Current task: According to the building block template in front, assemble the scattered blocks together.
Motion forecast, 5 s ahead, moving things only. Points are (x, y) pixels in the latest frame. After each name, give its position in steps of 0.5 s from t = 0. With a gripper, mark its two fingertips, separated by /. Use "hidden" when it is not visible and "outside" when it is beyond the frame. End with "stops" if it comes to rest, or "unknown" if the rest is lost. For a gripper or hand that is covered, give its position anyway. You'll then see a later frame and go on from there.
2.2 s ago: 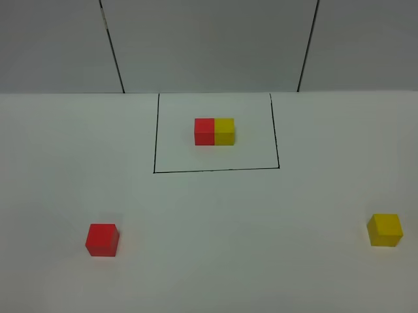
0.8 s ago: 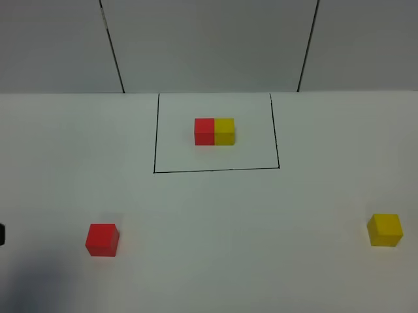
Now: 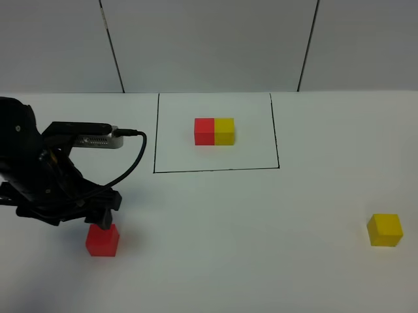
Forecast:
red cube: (103, 240) (103, 240) (103, 240) (107, 222) (112, 201) (117, 180) (167, 182) (195, 188) (201, 197) (204, 197) (206, 195)
left gripper: (104, 228)/(55, 224) (114, 239)/(66, 236) (118, 245)/(73, 241) (120, 230)/(84, 224) (121, 211)/(95, 204) (122, 192)/(106, 184) (161, 202)/(163, 180) (186, 211)/(192, 184) (193, 219)/(199, 190) (196, 220)/(201, 191) (200, 217)/(202, 190)

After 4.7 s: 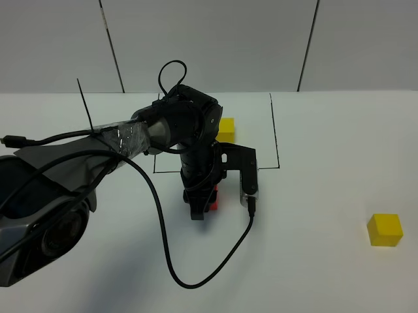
left gripper: (197, 218)/(202, 190) (203, 216)/(202, 189) (206, 204)/(196, 184) (168, 158)/(156, 146) (109, 121)/(95, 116) (57, 107)/(43, 104) outside outside outside outside outside

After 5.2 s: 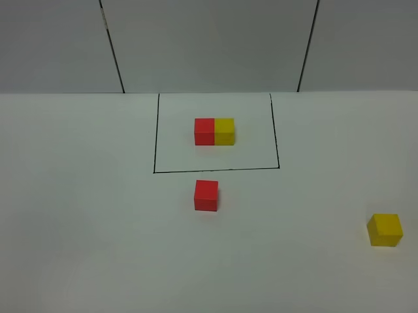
yellow cube: (385, 230) (385, 230) (385, 230) (385, 230) (385, 230) (385, 230) (385, 230) (371, 221) (339, 202) (290, 184) (267, 187)
right gripper: outside outside outside outside (391, 246)/(417, 248) (366, 233)/(414, 225) (362, 240)/(413, 236) (356, 239)/(391, 229) (339, 225)/(351, 200) (298, 205)/(297, 179) (276, 208)/(272, 181)

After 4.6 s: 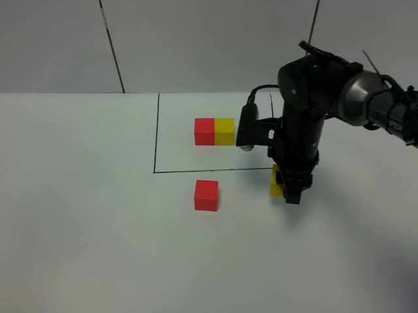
yellow cube: (283, 182) (264, 188) (245, 194) (236, 197) (234, 196) (232, 196) (230, 196) (230, 196) stops
right gripper: (293, 202)/(290, 176) (274, 209)/(270, 182) (254, 216)/(250, 187) (246, 219)/(241, 190) (244, 220)/(239, 190) (243, 220)/(237, 190) (241, 220)/(236, 190) (241, 220)/(236, 190) (241, 220)/(235, 190) (241, 220)/(235, 190) (239, 216)/(236, 188)

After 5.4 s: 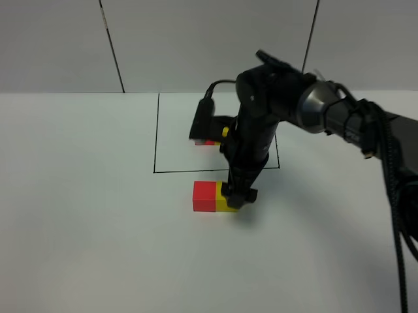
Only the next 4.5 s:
right gripper: (235, 207)/(239, 183) (318, 132)/(333, 124) (400, 155)/(388, 145) outside outside outside outside outside outside outside

